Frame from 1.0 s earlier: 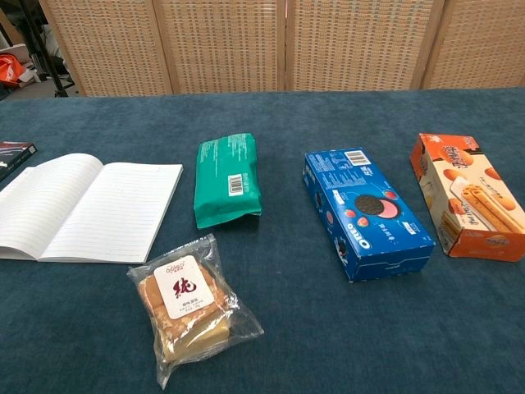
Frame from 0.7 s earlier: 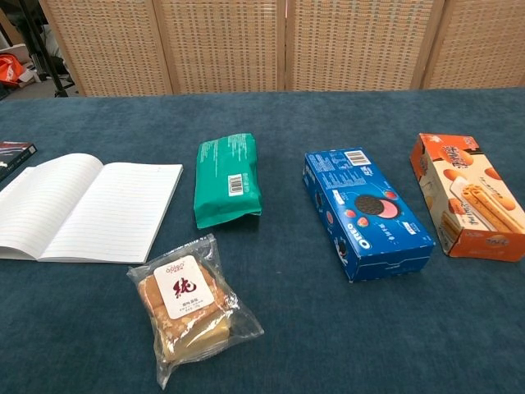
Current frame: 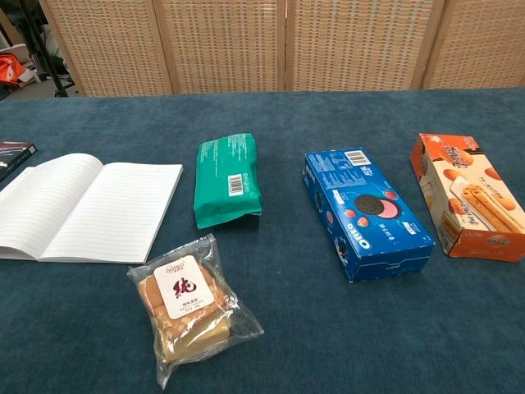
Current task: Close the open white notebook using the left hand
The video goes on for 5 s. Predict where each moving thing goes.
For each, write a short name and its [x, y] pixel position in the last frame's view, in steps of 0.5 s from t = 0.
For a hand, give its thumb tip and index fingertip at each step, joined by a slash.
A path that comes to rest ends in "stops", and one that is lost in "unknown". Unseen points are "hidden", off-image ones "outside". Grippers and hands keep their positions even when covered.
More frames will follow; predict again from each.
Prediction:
white lined notebook with yellow spine: [73, 209] [73, 209] [73, 209] [73, 209] [73, 209] [73, 209] [73, 209] [73, 209] [81, 204] [88, 190] [93, 177]
left robot hand: outside outside outside outside [0, 234]/[19, 168] [0, 236]/[24, 172] [0, 236]/[29, 172] [0, 236]/[35, 175] [2, 230]/[42, 174] [8, 213]/[47, 159] [18, 195]/[57, 130]

